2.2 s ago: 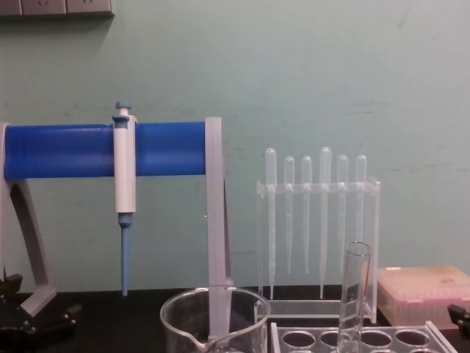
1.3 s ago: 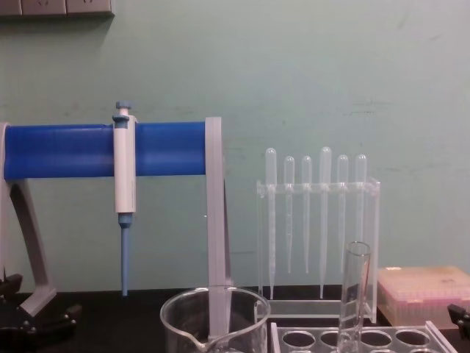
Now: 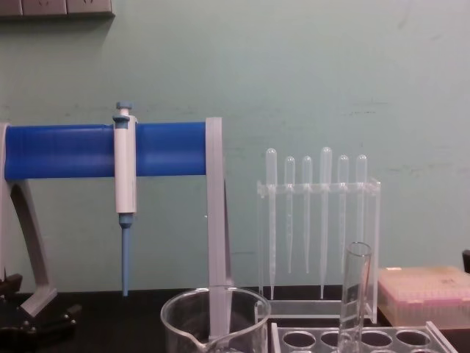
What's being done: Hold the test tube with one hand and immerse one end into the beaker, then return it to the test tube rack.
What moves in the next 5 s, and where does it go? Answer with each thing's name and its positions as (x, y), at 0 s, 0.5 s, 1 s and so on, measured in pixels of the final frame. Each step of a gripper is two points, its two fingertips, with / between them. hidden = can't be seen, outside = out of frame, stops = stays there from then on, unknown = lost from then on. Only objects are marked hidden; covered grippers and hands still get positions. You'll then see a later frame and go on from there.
glass test tube with liquid: (350, 330) (350, 330) (350, 330) (350, 330) (350, 330) (350, 330) (350, 329) (350, 326) (353, 258) (359, 202) (363, 179)
robot's right gripper: outside (468, 338)/outside (409, 347)/(423, 280) (349, 321)/(374, 266) (325, 327)/(353, 273) (330, 317)/(350, 278) (340, 302)/(347, 288) (342, 295)/(348, 281) (345, 218)/(351, 209) (355, 146)/(361, 141) (357, 127)/(361, 122)

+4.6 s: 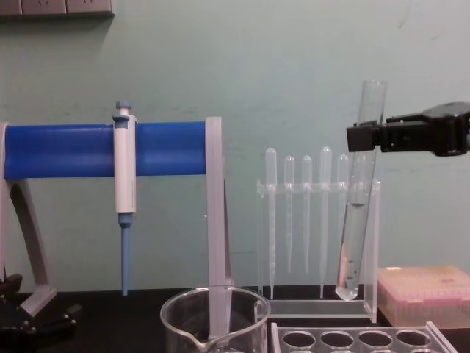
glass test tube with liquid: (361, 191) (363, 176) stops
robot's right gripper: (355, 142)/(360, 137) (357, 126)/(361, 122) stops

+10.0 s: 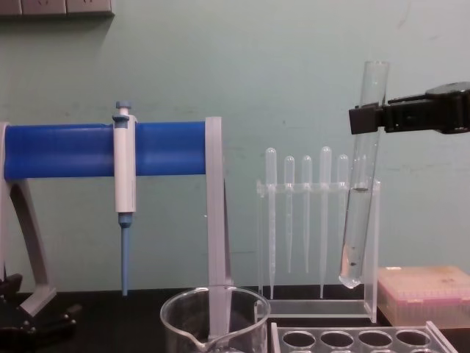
glass test tube with liquid: (363, 175) (363, 175) (355, 167) (287, 157) (237, 181) (227, 239) (223, 279) (224, 302) (223, 312) stops
robot's right gripper: (357, 125)/(362, 121) (357, 125)/(362, 121) (353, 119)/(357, 115) (277, 83)/(283, 80) (220, 129)/(228, 124) (211, 200)/(219, 193) (213, 248)/(221, 239) (211, 265)/(219, 255) (210, 278)/(218, 268) stops

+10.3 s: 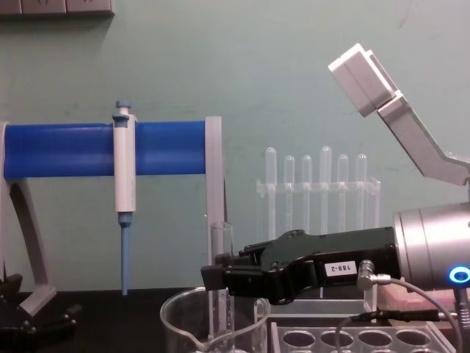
glass test tube with liquid: (223, 313) (223, 313) (223, 313) (223, 296) (252, 235) (301, 151) (349, 198) (357, 240) (355, 263) (354, 286) (353, 304)
robot's right gripper: (210, 278)/(218, 268) (210, 278)/(218, 268) (210, 278)/(218, 268) (210, 274)/(217, 264) (217, 178)/(225, 170) (292, 83)/(298, 79) (351, 155)/(355, 149) (349, 197)/(354, 189) (346, 219)/(351, 211) (345, 254)/(350, 245) (344, 271)/(349, 261)

